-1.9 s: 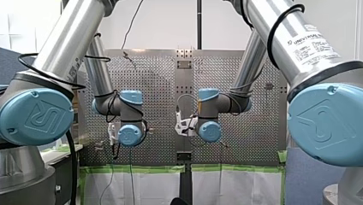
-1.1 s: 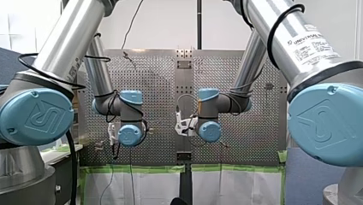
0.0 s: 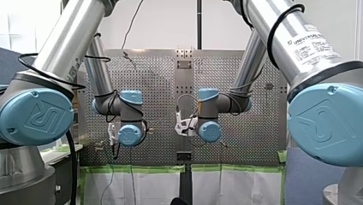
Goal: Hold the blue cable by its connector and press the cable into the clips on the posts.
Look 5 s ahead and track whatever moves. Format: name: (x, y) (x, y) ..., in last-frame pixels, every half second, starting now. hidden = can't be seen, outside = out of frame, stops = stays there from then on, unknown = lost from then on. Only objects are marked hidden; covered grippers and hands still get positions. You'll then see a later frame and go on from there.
blue cable: (138, 139) (136, 142) (133, 142) (132, 141) (131, 139) (130, 133) (132, 125) (132, 116) (130, 109) (125, 105) (120, 107)
robot's left gripper: (143, 125) (141, 132) (139, 132) (136, 129) (134, 130) (132, 118) (136, 102) (135, 84) (131, 62) (125, 51) (121, 62)
robot's right gripper: (193, 122) (187, 137) (187, 138) (193, 142) (192, 138) (184, 119) (179, 95) (176, 73) (175, 54) (173, 59) (170, 54)

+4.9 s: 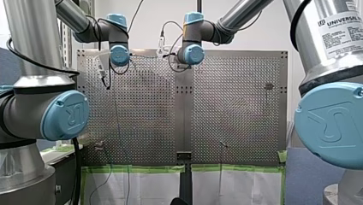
blue cable: (121, 107) (118, 106) (117, 108) (115, 109) (114, 112) (112, 114) (112, 115) (112, 114) (114, 110) (115, 110) (116, 110)
robot's left gripper: (122, 60) (118, 57) (113, 55) (113, 55) (111, 57) (111, 58) (111, 56) (112, 57) (113, 52) (114, 58) (115, 60)
robot's right gripper: (170, 56) (169, 59) (166, 57) (163, 58) (161, 59) (164, 60) (164, 57) (168, 53) (174, 51) (175, 56) (175, 57)

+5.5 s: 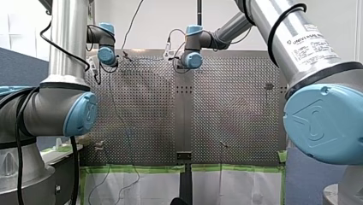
blue cable: (117, 110) (117, 111) (119, 112) (121, 112) (123, 111) (124, 112) (133, 112) (143, 114) (155, 121) (166, 129) (172, 133)
robot's left gripper: (114, 62) (115, 64) (115, 61) (120, 57) (122, 54) (124, 56) (134, 52) (143, 52) (142, 52) (131, 55) (116, 51)
robot's right gripper: (175, 57) (175, 58) (175, 58) (175, 59) (176, 59) (177, 60) (179, 62) (180, 62) (182, 62) stops

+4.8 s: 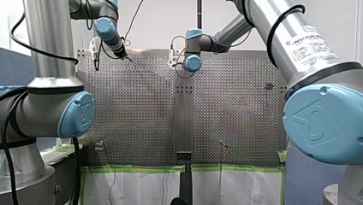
robot's left gripper: (121, 53) (117, 49) (119, 53) (120, 54) (120, 53) (121, 53) (121, 53) (122, 53) (127, 52) (134, 61) (142, 70)
robot's right gripper: (183, 64) (183, 65) (181, 65) (181, 65) (181, 65) (181, 65) (180, 65) (180, 65) (177, 65) (175, 59) (176, 58)

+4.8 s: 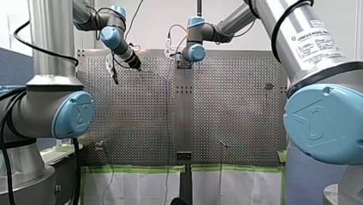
robot's left gripper: (138, 66) (145, 73) (150, 76) (154, 82) (155, 83) (160, 81) (164, 79) (166, 78) (169, 75) (171, 79) (175, 81)

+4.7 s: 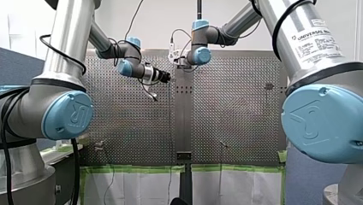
blue cable: (170, 130) (170, 130) (170, 130) (165, 129) (161, 128) (153, 125) (143, 121) (133, 117) (122, 112) (115, 109) (114, 109)
robot's left gripper: (172, 79) (175, 80) (174, 80) (170, 80) (164, 84) (155, 78) (145, 73) (135, 68) (123, 62) (116, 61) (115, 58)
robot's right gripper: (178, 60) (177, 60) (177, 60) (177, 60) (177, 61) (177, 62) (176, 63) (176, 63) (170, 62) (165, 61) (161, 58)

